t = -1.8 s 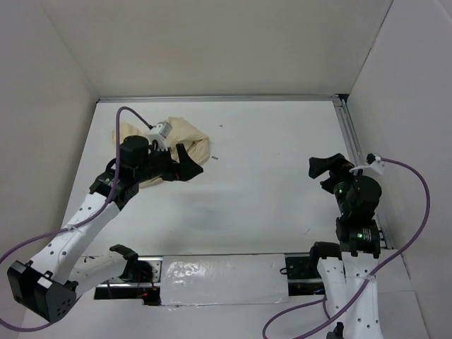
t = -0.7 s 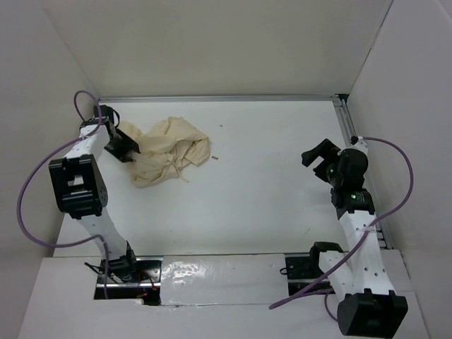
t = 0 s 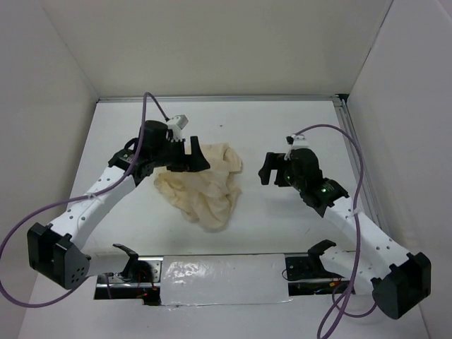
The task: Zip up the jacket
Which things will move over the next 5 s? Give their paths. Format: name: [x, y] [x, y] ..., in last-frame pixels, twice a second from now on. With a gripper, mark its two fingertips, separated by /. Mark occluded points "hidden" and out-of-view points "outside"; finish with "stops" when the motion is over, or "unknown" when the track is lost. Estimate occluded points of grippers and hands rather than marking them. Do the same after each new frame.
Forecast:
cream jacket: [202, 183] [207, 191] [207, 191] [208, 180] [217, 178] [222, 184] [225, 192] [225, 192] [231, 173] [238, 153] [243, 148]
robot's left gripper: [190, 164]/[209, 165] [144, 194]/[160, 176] [169, 198]/[169, 198] [162, 141]/[162, 141] [110, 83]/[110, 83] [198, 81]/[198, 81] [179, 107]/[198, 100] [149, 195]/[168, 182] [165, 178]/[181, 169] [180, 135]/[197, 126] [129, 182]/[142, 162]
robot's right gripper: [260, 172]/[283, 172] [230, 164]/[253, 155] [211, 176]/[225, 170] [244, 150]/[244, 150] [279, 138]/[279, 138] [288, 133]/[288, 133] [261, 130]/[283, 137] [245, 188]/[268, 190] [256, 173]/[276, 180] [269, 129]/[289, 136] [186, 201]/[205, 185]

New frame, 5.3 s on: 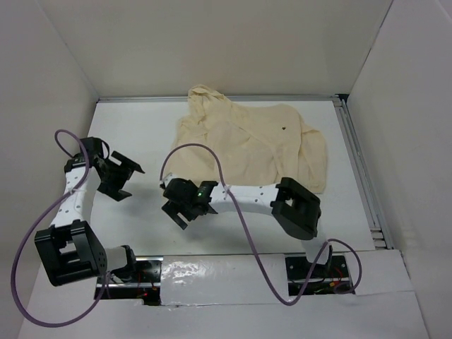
cream jacket: [246, 145] [241, 151] [229, 165] [233, 166] [233, 160] [231, 157] stops
robot's left gripper: [131, 193]/[142, 172] [131, 190]/[142, 169] [141, 185]/[153, 166] [176, 191]/[195, 179] [197, 179]/[197, 179] [175, 168]/[191, 160] [157, 186]/[175, 173] [162, 190]/[180, 178] [168, 194]/[186, 184] [182, 204]/[200, 197] [189, 193]/[189, 193]
robot's right gripper: [182, 220]/[198, 204] [174, 205]/[174, 205] [235, 199]/[235, 199] [248, 195]/[267, 202] [236, 193]/[256, 193] [211, 188]/[227, 185] [212, 195]/[221, 194] [212, 193]/[212, 193] [238, 209]/[238, 209] [245, 206]/[245, 206] [245, 215]/[245, 215]

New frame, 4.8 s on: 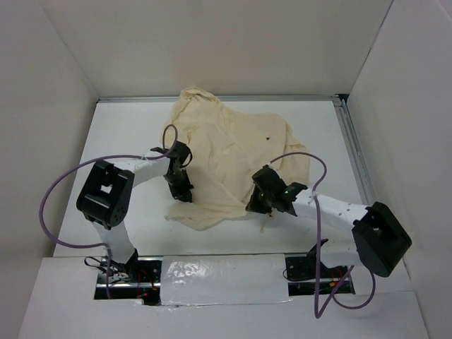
robot's left gripper: [190, 202]/[190, 202] [178, 164]/[185, 161] [175, 193]/[197, 186] [182, 199]/[205, 194] [169, 181]/[192, 172] [178, 189]/[201, 183] [182, 190]/[204, 185] [209, 211]/[232, 208] [214, 219]/[236, 213] [220, 219]/[234, 214] [228, 216]/[228, 216]
robot's right gripper: [248, 209]/[248, 209] [224, 206]/[224, 206] [220, 214]/[231, 215] [255, 196]/[269, 200] [263, 204]/[275, 206] [257, 206]/[267, 207] [258, 207]/[258, 207] [270, 191]/[270, 191] [274, 201]/[274, 201] [275, 201]/[275, 201] [274, 207]/[274, 207]

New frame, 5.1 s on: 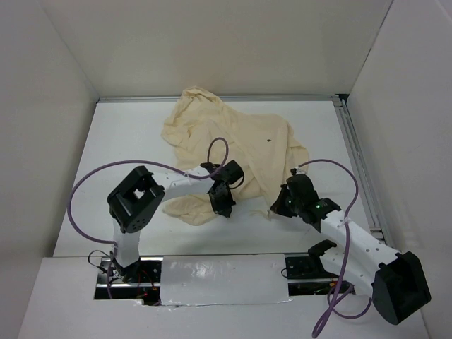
cream jacket: [229, 155] [231, 162] [232, 168] stops
robot's left gripper: [228, 215]/[228, 215] [227, 177]/[227, 177] [231, 165]/[231, 165] [231, 168]/[231, 168] [231, 166]/[231, 166] [230, 167]/[230, 167] [232, 167]/[232, 167] [233, 168]/[233, 168] [233, 171]/[233, 171] stops
robot's right gripper: [272, 208]/[272, 208] [249, 188]/[249, 188] [246, 169]/[246, 169] [244, 167]/[244, 167] [243, 168]/[243, 168] [243, 168]/[243, 168] [243, 169]/[243, 169] [244, 168]/[244, 168] [243, 167]/[243, 167] [237, 171]/[237, 171] [239, 170]/[239, 170]

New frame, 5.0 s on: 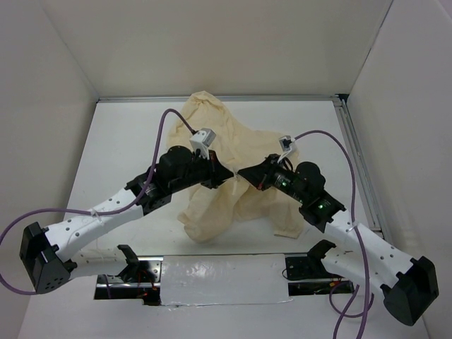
robot's left gripper: [233, 173]/[233, 173] [228, 182]/[228, 182] [228, 185]/[228, 185] [223, 179]/[230, 184] [221, 178]/[228, 183] [222, 180]/[229, 184] [224, 181]/[229, 184] [228, 181]/[228, 181] [233, 191]/[233, 191] [229, 188]/[229, 188] [229, 189]/[229, 189]
robot's right gripper: [239, 170]/[239, 170] [238, 173]/[238, 173] [232, 177]/[232, 177] [233, 177]/[233, 177] [233, 176]/[233, 176] [232, 178]/[232, 178] [233, 174]/[233, 174] [232, 174]/[232, 174] [232, 172]/[232, 172] [233, 178]/[233, 178] [230, 182]/[230, 182]

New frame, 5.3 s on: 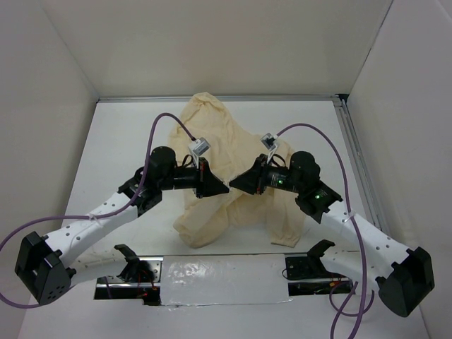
robot's left gripper: [229, 189]/[229, 189] [229, 189]/[229, 189] [230, 190]/[230, 190] [235, 193]/[235, 193] [243, 200]/[243, 200] [237, 187]/[237, 187] [237, 187]/[237, 187] [236, 188]/[236, 188] [234, 186]/[234, 186] [234, 193]/[234, 193] [226, 192]/[226, 192]
robot's right gripper: [230, 182]/[232, 180] [234, 176]/[234, 176] [232, 178]/[232, 178] [230, 173]/[230, 173] [239, 173]/[239, 173] [238, 183]/[246, 181] [236, 194]/[244, 190] [230, 190]/[234, 190] [233, 189]/[233, 189] [235, 172]/[235, 172] [231, 172]/[231, 172]

